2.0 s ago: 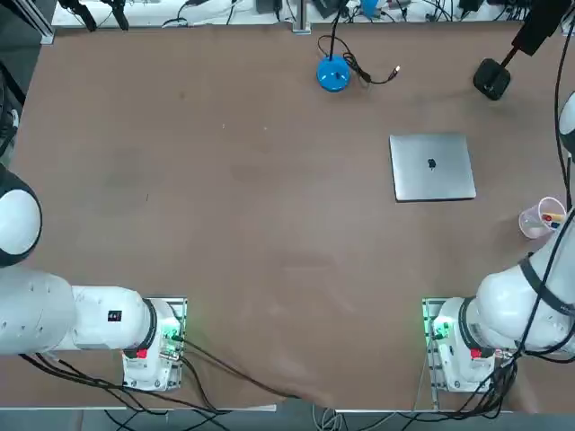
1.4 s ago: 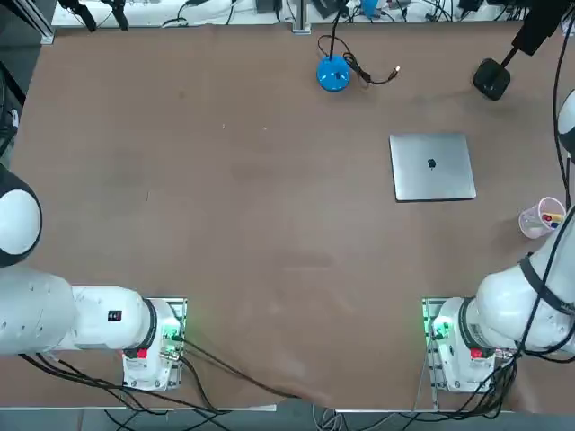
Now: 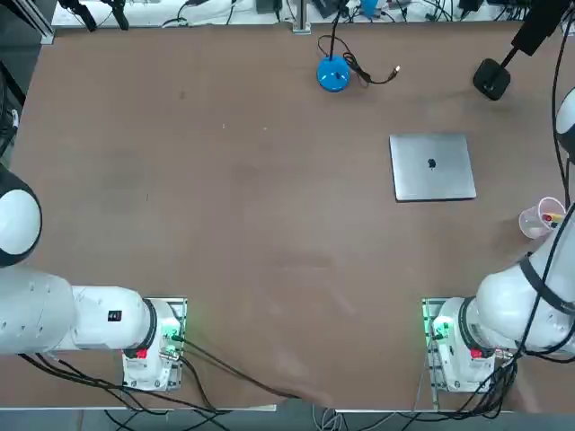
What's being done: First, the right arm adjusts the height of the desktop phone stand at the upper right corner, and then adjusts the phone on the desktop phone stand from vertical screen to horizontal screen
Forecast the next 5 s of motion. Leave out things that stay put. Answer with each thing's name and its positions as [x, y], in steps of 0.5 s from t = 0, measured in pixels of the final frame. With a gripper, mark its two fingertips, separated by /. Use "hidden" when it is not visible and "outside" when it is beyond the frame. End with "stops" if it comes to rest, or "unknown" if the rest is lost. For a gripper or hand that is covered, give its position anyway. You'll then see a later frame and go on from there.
black smartphone: [539, 25] [534, 31] [530, 36] [526, 40] [522, 45] [519, 49] [517, 51] [515, 54] stops
black desktop phone stand: [509, 58] [508, 60] [506, 62] [504, 63] [503, 65] [502, 66] stops
right gripper: [532, 6]/[557, 16] [526, 13]/[552, 23] [522, 19]/[547, 29] [518, 24]/[543, 34] [514, 30]/[539, 39] [511, 34]/[536, 43] [508, 39]/[533, 48] [506, 41]/[531, 50] stops

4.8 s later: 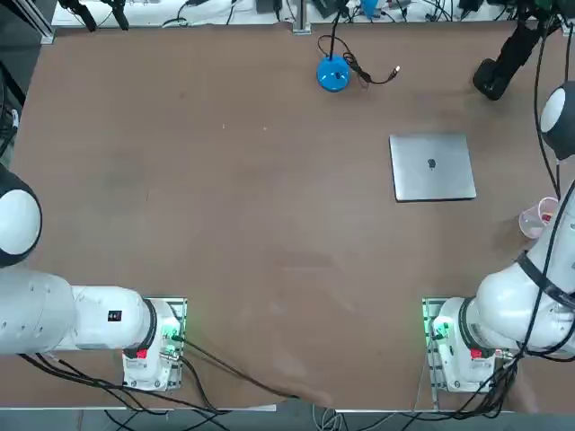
right gripper: [505, 42]/[530, 51] [503, 44]/[539, 50] [509, 36]/[547, 43] [517, 26]/[549, 38] [524, 17]/[550, 33] [516, 15]/[544, 27] [496, 17]/[524, 22] [475, 19]/[503, 18] outside outside outside

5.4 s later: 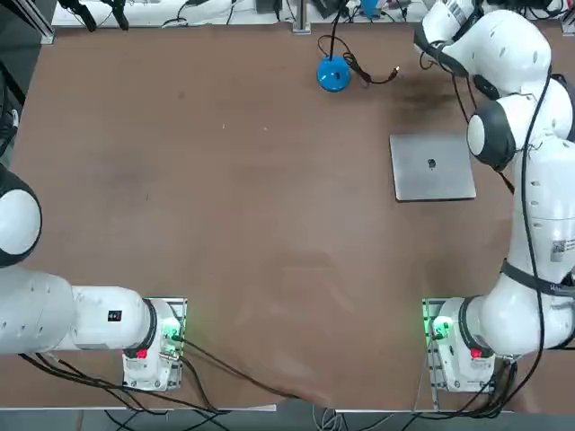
right gripper: [492, 20]/[526, 27] [494, 29]/[529, 39] [496, 37]/[530, 51] [497, 43]/[530, 58] [499, 46]/[528, 61] [500, 48]/[526, 62] [502, 49]/[524, 62] stops

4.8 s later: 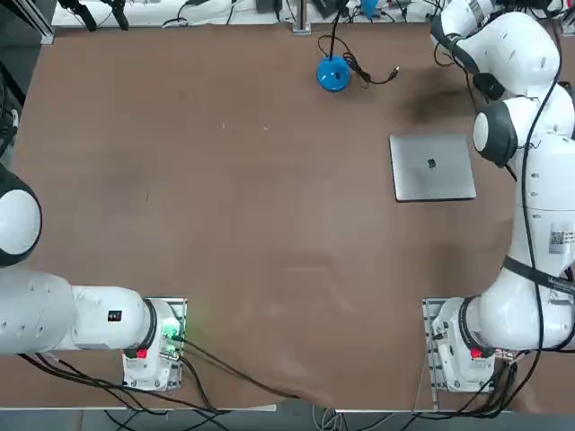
right gripper: [503, 48]/[523, 63] [505, 48]/[520, 64] [508, 47]/[517, 66] [510, 47]/[515, 66] [513, 47]/[511, 66] [515, 47]/[509, 65] [516, 47]/[507, 65] [517, 48]/[506, 65] [519, 45]/[503, 65] [521, 35]/[500, 54] [522, 22]/[498, 34]

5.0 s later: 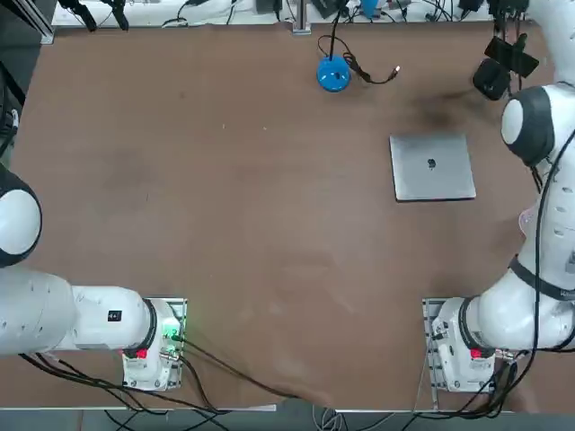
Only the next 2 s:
right gripper: [522, 22]/[498, 34] [523, 14]/[495, 23] [520, 14]/[489, 20] [518, 20]/[486, 24] [520, 26]/[487, 29]

